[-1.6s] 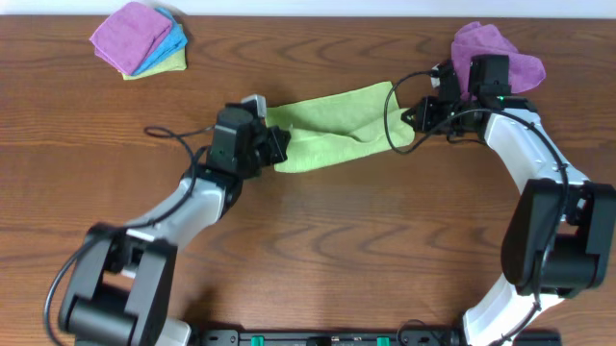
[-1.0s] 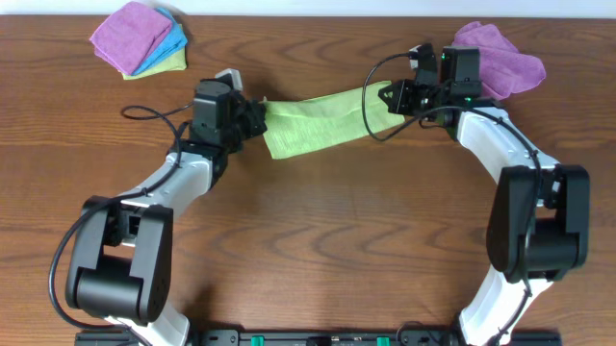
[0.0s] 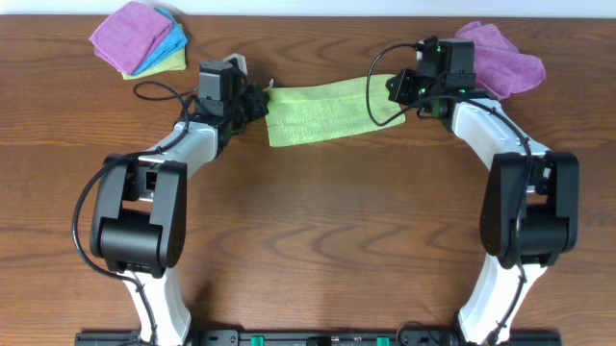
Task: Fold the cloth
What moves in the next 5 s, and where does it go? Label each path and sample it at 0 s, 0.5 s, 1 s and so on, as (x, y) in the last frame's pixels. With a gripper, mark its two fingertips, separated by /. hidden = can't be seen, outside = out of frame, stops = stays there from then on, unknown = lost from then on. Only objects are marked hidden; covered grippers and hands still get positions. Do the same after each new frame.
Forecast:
robot's left gripper: (267, 96)/(268, 96) (273, 117)/(274, 117) (267, 123)/(280, 118) (261, 107)/(273, 106) (280, 110)/(281, 110) (284, 116)/(284, 116) (284, 125)/(285, 125) stops
robot's right gripper: (388, 84)/(388, 84) (389, 105)/(389, 105) (384, 104)/(403, 113) (393, 90)/(417, 100) (420, 88)/(445, 96) (417, 92)/(450, 101) (407, 95)/(441, 105) (404, 95)/(428, 107) (387, 97)/(404, 110) (372, 105)/(385, 115) (375, 98)/(388, 107)

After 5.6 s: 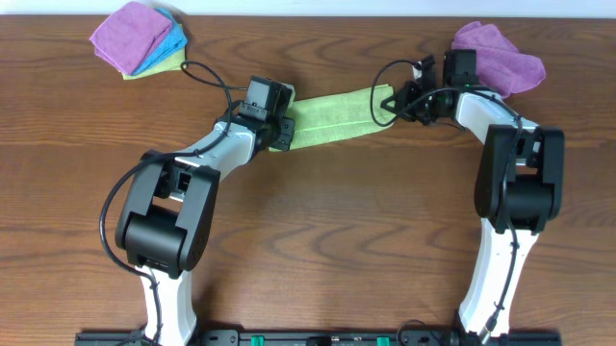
green cloth: (331, 119) (329, 120) (316, 119) (311, 121) (305, 123) (295, 126) stops
robot's left gripper: (283, 130)/(283, 130) (282, 132)/(283, 132) (283, 131)/(284, 132) (283, 131)/(284, 132) (265, 105)/(266, 105) (196, 97)/(197, 97) (203, 102)/(204, 102) (204, 100)/(205, 100) (211, 115)/(227, 114) (252, 135)/(273, 133) (262, 133)/(283, 132)
robot's right gripper: (383, 105)/(383, 105) (380, 99)/(380, 99) (335, 93)/(335, 93) (319, 91)/(319, 91) (319, 93)/(319, 93) (295, 105)/(295, 105) (288, 109)/(289, 108) (263, 117)/(284, 113) (321, 100)/(344, 101) (372, 90)/(401, 89) (373, 95)/(401, 94)

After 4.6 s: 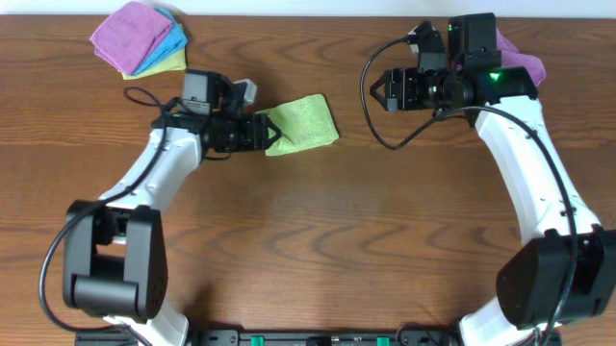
robot's left gripper: (261, 135)/(282, 134) (260, 129)/(282, 128) (261, 128)/(282, 126) (263, 127)/(285, 125) (270, 127)/(290, 125) (272, 127)/(288, 125) (275, 132)/(283, 131) (282, 132)/(282, 132) (278, 124)/(279, 124) (272, 127)/(273, 127) (269, 122)/(270, 122)
robot's right gripper: (372, 90)/(401, 90) (373, 96)/(401, 95) (374, 100)/(401, 98) (374, 100)/(401, 99) (375, 100)/(400, 99) (376, 103)/(400, 101) stops

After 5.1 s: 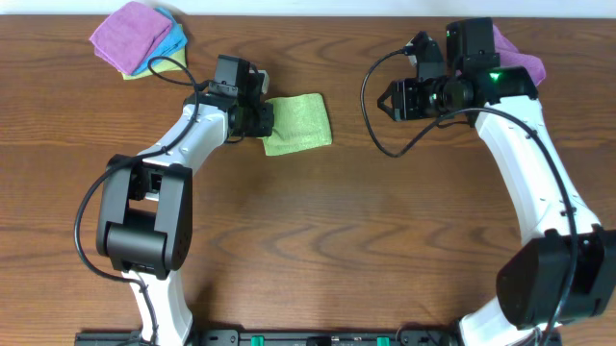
green cloth: (295, 124) (295, 124) (295, 124) (295, 124) (295, 124) (295, 124) (297, 124) (302, 125) (297, 120) (242, 76) (187, 31)
robot's left gripper: (268, 122)/(269, 123) (245, 127)/(269, 129) (240, 120)/(264, 118) (241, 110)/(256, 103) (245, 135)/(258, 128) (251, 131)/(270, 123) (260, 129)/(278, 119) (276, 133)/(292, 124) (282, 134)/(282, 133) (258, 94)/(259, 93) (156, 12)/(157, 12)
robot's right gripper: (380, 103)/(399, 101) (380, 103)/(399, 101) (379, 102)/(399, 100) (379, 101)/(399, 100) (379, 103)/(399, 102) (379, 104)/(399, 103) (379, 106)/(399, 105) (382, 106)/(403, 103) (382, 117)/(401, 116) stops

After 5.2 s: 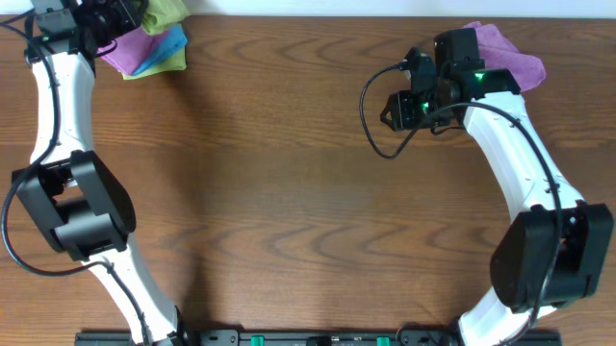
green cloth: (162, 11) (149, 17) (148, 15) (147, 10) (145, 3) (145, 12) (146, 21) stops
robot's left gripper: (143, 1)/(143, 0) (134, 16)/(135, 15) outside outside outside (141, 22)/(141, 22) (130, 29)/(130, 29) (129, 45)/(131, 21) (99, 54)/(97, 26) (83, 16)/outside outside

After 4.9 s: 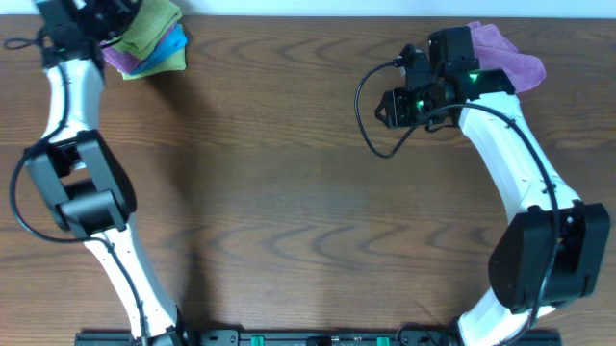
robot's left gripper: outside outside (148, 20)/(148, 19) (146, 20)/(146, 20) (157, 5)/(158, 5) (139, 27)/(140, 27) (132, 135)/(133, 135) (122, 196)/(174, 186) (124, 200)/(175, 188) (114, 183)/(170, 175) (138, 184)/(191, 186)
robot's right gripper: (377, 113)/(395, 112) (377, 113)/(395, 112) (377, 115)/(395, 113) (378, 116)/(395, 114) (380, 117)/(394, 116) (431, 121)/(451, 117) (445, 183)/(488, 173) (449, 187)/(508, 186) stops

